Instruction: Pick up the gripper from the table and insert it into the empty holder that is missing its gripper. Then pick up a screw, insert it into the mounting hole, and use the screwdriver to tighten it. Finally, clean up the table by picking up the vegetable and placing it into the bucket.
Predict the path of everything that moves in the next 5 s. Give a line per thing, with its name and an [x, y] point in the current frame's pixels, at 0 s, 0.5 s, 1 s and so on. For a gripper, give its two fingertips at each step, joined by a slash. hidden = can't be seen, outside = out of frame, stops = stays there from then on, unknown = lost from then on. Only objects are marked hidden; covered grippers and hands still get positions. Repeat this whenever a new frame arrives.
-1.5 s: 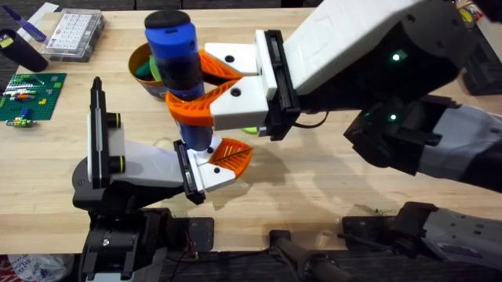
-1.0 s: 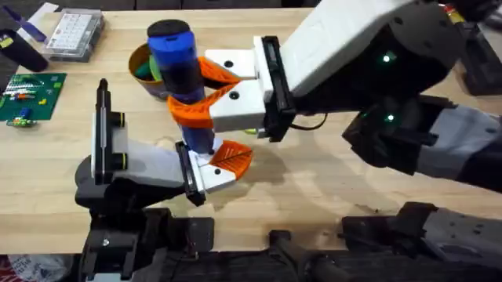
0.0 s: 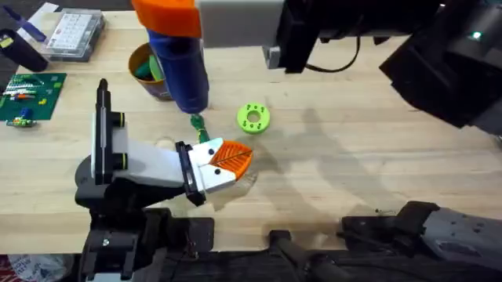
blue electric screwdriver: [164, 29] [165, 38] [166, 48] [176, 70] [175, 84] [175, 83] [175, 84] [175, 86] [176, 86] [166, 62] [182, 28]
robot's right gripper: outside [145, 50]/[145, 49] [137, 50]/[137, 49] [154, 83]/[154, 82] [157, 94]/[157, 93] [157, 94]/[157, 93] [157, 94]/[157, 93] [157, 95]/[157, 94] [158, 97]/[158, 95] [145, 74]/[145, 73] outside

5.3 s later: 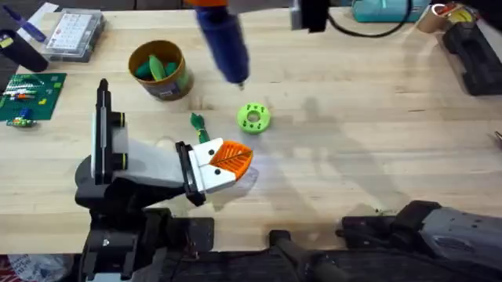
blue electric screwdriver: [212, 11] [270, 22] hidden hidden hidden hidden hidden hidden hidden [295, 38] [295, 38]
robot's right gripper: outside [251, 9]/[251, 9] [276, 45]/[276, 45] [289, 50]/[289, 50] [288, 57]/[289, 36] [288, 59]/[290, 26] stops

